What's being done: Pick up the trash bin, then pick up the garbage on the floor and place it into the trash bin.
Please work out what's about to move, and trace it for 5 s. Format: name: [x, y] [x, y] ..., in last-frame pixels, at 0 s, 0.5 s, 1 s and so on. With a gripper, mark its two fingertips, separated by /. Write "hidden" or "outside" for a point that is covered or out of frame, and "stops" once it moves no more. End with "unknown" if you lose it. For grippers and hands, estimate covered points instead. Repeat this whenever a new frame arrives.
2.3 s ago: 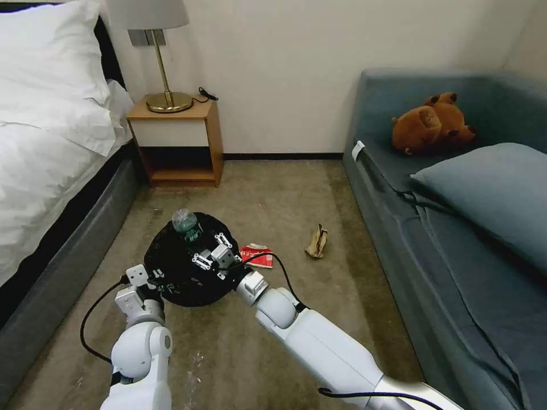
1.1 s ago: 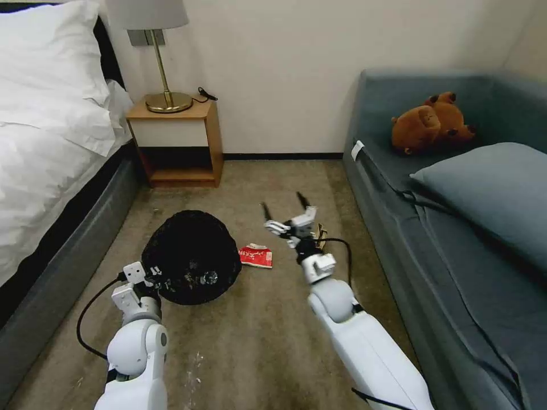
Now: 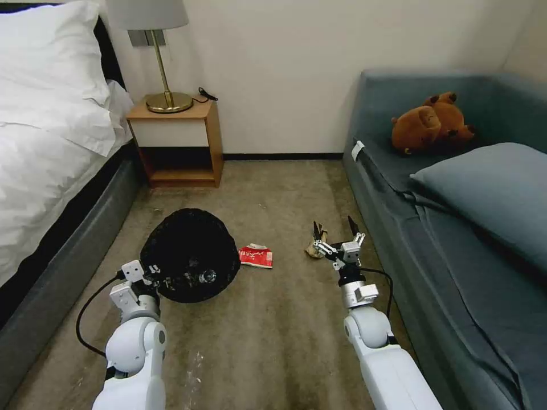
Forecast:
crumpled brown paper: [317, 243] [316, 244] [317, 246] [317, 248] [318, 251] [318, 254] [319, 259] [320, 264] [321, 269] [321, 274] [323, 279]
flattened red paper cup: [256, 256] [255, 257] [255, 259] [255, 262] [255, 264] [255, 268] [253, 273] [253, 278] [253, 283] [252, 289] [252, 295]

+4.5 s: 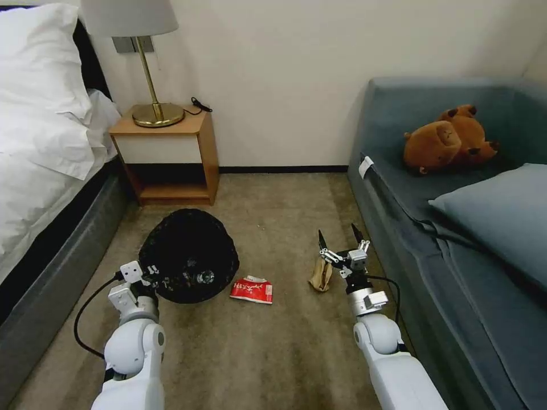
crumpled brown paper: [321, 274] [323, 279] [324, 285] [325, 289] [326, 294] [327, 298] stops
flattened red paper cup: [252, 290] [252, 295] [252, 301] [252, 307] [251, 313] [251, 318] stops
robot's right gripper: [352, 226]/[320, 233] [352, 228]/[320, 234] [352, 228]/[320, 235] [354, 226]/[321, 232] [352, 227]/[319, 233] [349, 226]/[316, 232] [350, 218]/[316, 224] [347, 238]/[316, 236] [343, 280]/[314, 276] [340, 291]/[313, 289] [344, 302]/[318, 299]

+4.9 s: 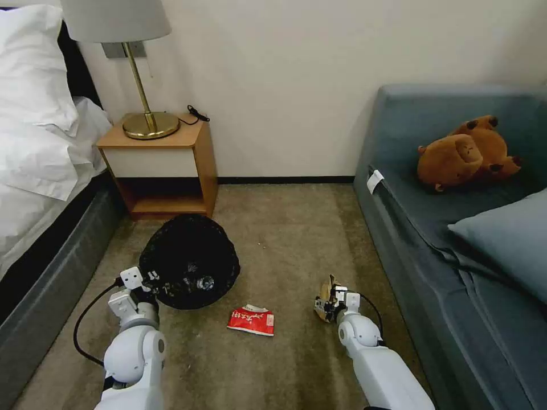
trash bin with black liner: [189, 262] [190, 262] [190, 260] [190, 260] [191, 261] [191, 262] [194, 263] [197, 263] [199, 261] stops
clear plastic bottle with green label: [197, 277] [198, 277] [198, 276] [198, 276] [199, 276] [199, 277] [201, 278] [204, 279] stops
crumpled brown paper: [327, 300] [327, 300] [327, 300] [323, 285] [316, 260] [310, 235] [274, 226] [236, 229] [221, 236] [207, 243] [212, 260]
robot's left gripper: [149, 267]/[149, 266] [149, 266]/[150, 266] [149, 265]/[150, 264] [150, 265]/[151, 264] [151, 265]/[152, 265] [150, 267]/[151, 267] [154, 267]/[155, 267] [157, 267]/[158, 266] [160, 265]/[161, 265] stops
robot's right gripper: [344, 301]/[318, 298] [342, 301]/[318, 299] [335, 299]/[324, 299] [332, 298]/[331, 298] [333, 286]/[333, 286] [324, 233]/[324, 233] [277, 219]/[277, 219] [231, 224]/[231, 224] [212, 230]/[212, 230] [212, 244]/[212, 244] [218, 244]/[205, 252]

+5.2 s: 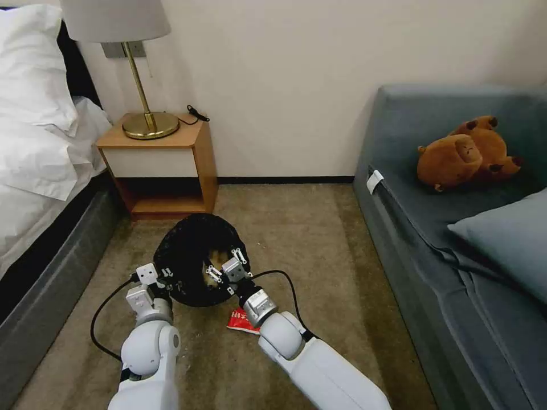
trash bin with black liner: [201, 260] [200, 259] [198, 259] [197, 259] [196, 259] [195, 261] [195, 264] [197, 267] [195, 269] stops
clear plastic bottle with green label: [206, 281] [203, 282] [200, 283] [197, 284] [195, 285] [194, 287] [194, 290] [196, 292] [193, 294] stops
crumpled brown paper: [214, 266] [206, 267] [198, 267] [192, 268] [191, 268] [190, 270] [189, 273] [191, 276] [189, 277] stops
robot's left gripper: [162, 264]/[162, 264] [162, 263]/[162, 263] [160, 264]/[161, 263] [158, 264]/[159, 263] [157, 264]/[157, 264] [155, 265]/[156, 264] [154, 269]/[155, 269] [156, 272]/[156, 271] [155, 274]/[156, 273] stops
robot's right gripper: [222, 242]/[203, 255] [232, 234]/[200, 254] [273, 198]/[240, 212] [314, 209]/[283, 218] [302, 240]/[276, 253] [288, 255]/[268, 275] [273, 269]/[263, 296] [271, 281]/[264, 309] [269, 287]/[261, 315] [267, 292]/[259, 319] [270, 295]/[260, 321]

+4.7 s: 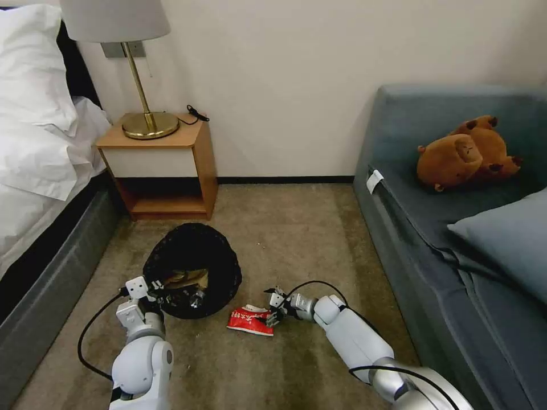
trash bin with black liner: [192, 271] [193, 271] [194, 271] [196, 269] [197, 268] [198, 266] stops
crumpled brown paper: [186, 279] [187, 279] [188, 279] [189, 277] [190, 275] [192, 274] stops
flattened red paper cup: [251, 320] [252, 317] [253, 313] [254, 308] [255, 302] [270, 259] [275, 221] [261, 204] [226, 213] [207, 225] [210, 245]
robot's left gripper: [151, 276]/[152, 276] [151, 276]/[152, 275] [154, 276]/[155, 275] [155, 273]/[156, 273] [157, 272]/[158, 272] [156, 271]/[157, 271] [157, 268]/[158, 267] [162, 268]/[162, 268] [160, 271]/[161, 270] [162, 268]/[162, 268] [162, 267]/[163, 266]
robot's right gripper: [266, 292]/[258, 319] [271, 296]/[261, 321] [267, 301]/[261, 313] [265, 304]/[265, 304] [265, 302]/[265, 302] [276, 272]/[276, 272] [293, 229]/[293, 229] [269, 198]/[268, 198] [232, 205]/[232, 205] [220, 237]/[219, 238] [221, 252]/[221, 252]

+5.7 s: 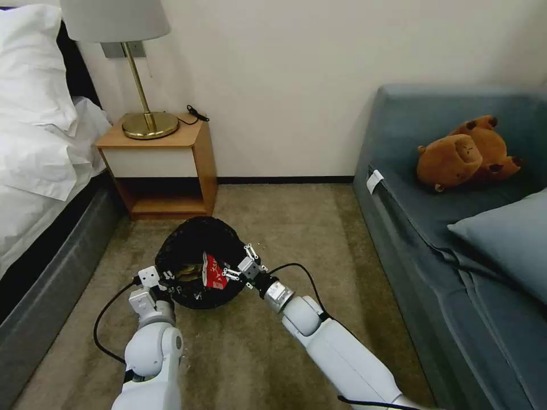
trash bin with black liner: [202, 263] [201, 262] [200, 261] [199, 258] [200, 255] [197, 246] [191, 243] [189, 245] [190, 244] [192, 242] [194, 240]
crumpled brown paper: [196, 272] [196, 272] [195, 271] [194, 269] [198, 268] [199, 261] [196, 258] [196, 259] [196, 258] hidden hidden
flattened red paper cup: [215, 272] [215, 272] [214, 270] [214, 267] [218, 264] [216, 254] [209, 247] [206, 247] [206, 246] hidden hidden
robot's left gripper: [163, 267]/[164, 267] [162, 267]/[162, 266] [160, 265]/[161, 265] [160, 264]/[160, 263] [163, 263]/[164, 262] [165, 262]/[165, 261] [163, 263]/[163, 262] [163, 268]/[164, 268] [161, 270]/[170, 258] [155, 273]/[171, 249] [151, 264]/[169, 241]
robot's right gripper: [233, 240]/[215, 259] [247, 212]/[219, 235] [300, 204]/[268, 216] [338, 222]/[305, 226] [339, 226]/[306, 231] [341, 231]/[309, 238] [341, 237]/[309, 246] [341, 243]/[310, 253] [337, 247]/[306, 258] [334, 252]/[303, 265] [331, 255]/[301, 268]

